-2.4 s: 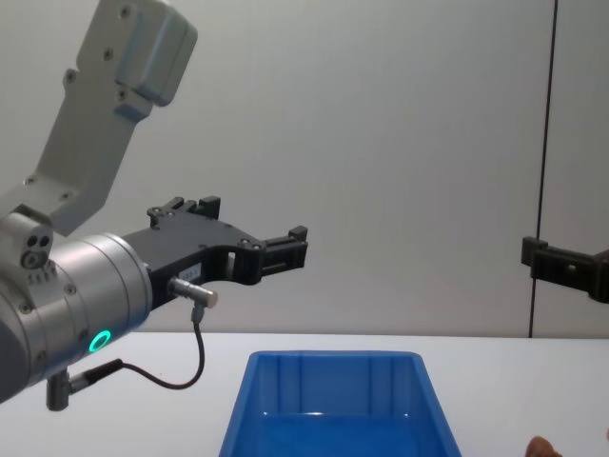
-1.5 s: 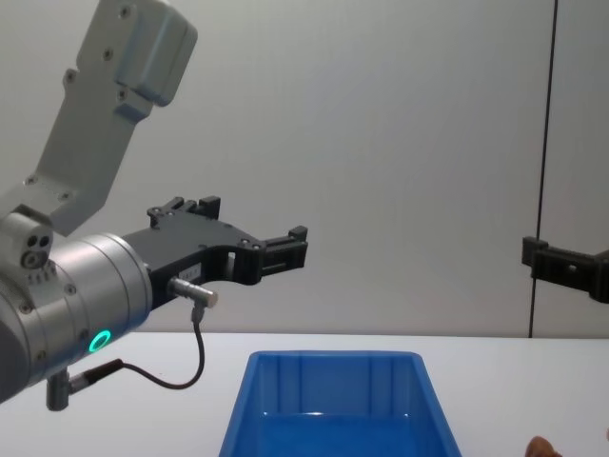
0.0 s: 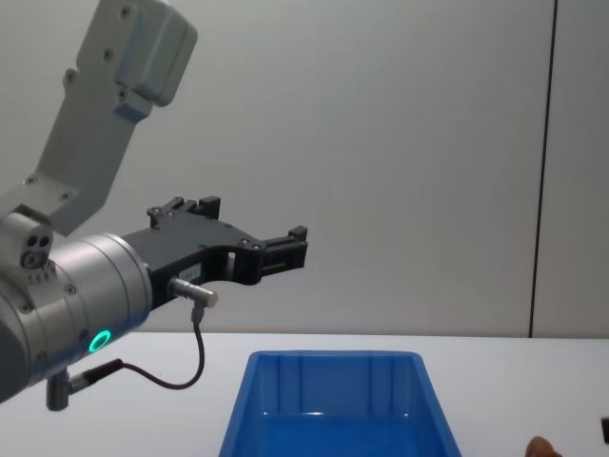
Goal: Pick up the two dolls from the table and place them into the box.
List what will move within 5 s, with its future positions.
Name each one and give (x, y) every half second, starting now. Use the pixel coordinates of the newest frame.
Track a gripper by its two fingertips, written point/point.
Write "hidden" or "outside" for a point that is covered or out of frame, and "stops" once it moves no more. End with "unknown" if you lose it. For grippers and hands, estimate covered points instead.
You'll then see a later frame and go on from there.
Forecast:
pink toy pig: hidden hidden (607, 435) (606, 440) (598, 397) (540, 353) (450, 355) (400, 418) (393, 451) stops
robot's right gripper: outside outside outside outside (601, 428)/outside (527, 363)/(554, 358) (425, 373)/(451, 364) (359, 410)/(405, 390) (375, 390)/(444, 363) (445, 392)/(515, 368) (493, 433)/(566, 409)

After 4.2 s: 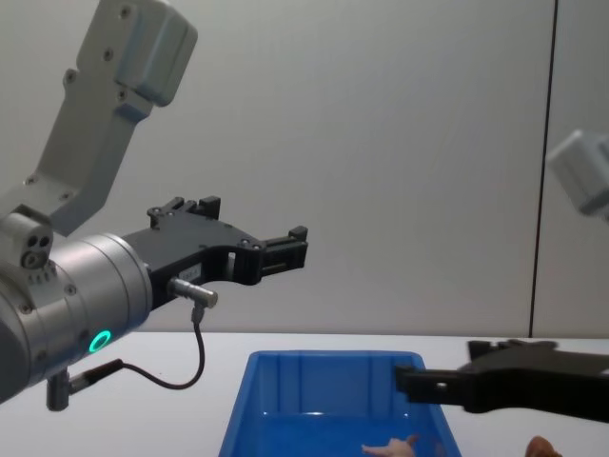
pink toy pig: (393, 451) (393, 451) (393, 451) (393, 451) (393, 451) (393, 451) (393, 451) (393, 451) hidden (363, 448) (363, 448)
brown toy animal: (544, 452) (544, 452) (544, 452) (545, 451) (547, 450) (548, 448) (491, 412) (435, 376) (352, 447) (300, 451) (304, 450)
robot's right gripper: (401, 382)/(471, 357) (469, 409)/(541, 385) (503, 452)/(575, 427) outside outside outside (501, 391)/(534, 379) (417, 351)/(448, 338) (368, 379)/(422, 355) (399, 382)/(467, 350) (466, 395)/(534, 363)

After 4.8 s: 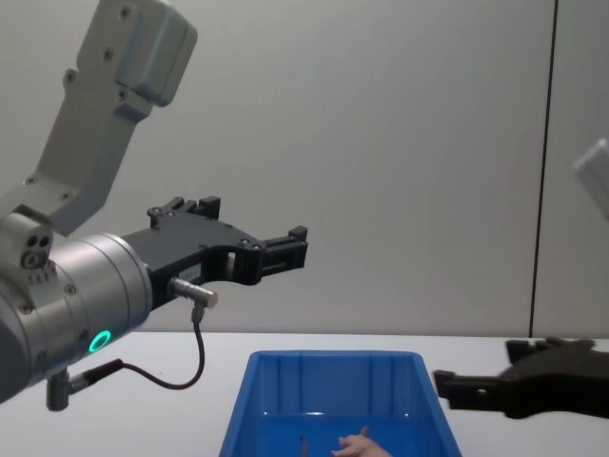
blue ball: hidden hidden hidden hidden hidden hidden hidden hidden (158, 454) (210, 388) (263, 381)
robot's left gripper: (214, 204)/(295, 232) (210, 205)/(291, 235) (153, 242)/(234, 273) (99, 334)/(181, 362) (81, 422)/(159, 452) (94, 453)/outside outside outside (152, 454)/outside (202, 352)/(215, 359) (276, 303)/(299, 313)
robot's right gripper: (443, 389)/(511, 357) (488, 400)/(555, 368) (501, 403)/(568, 371) (504, 403)/(571, 371) stops

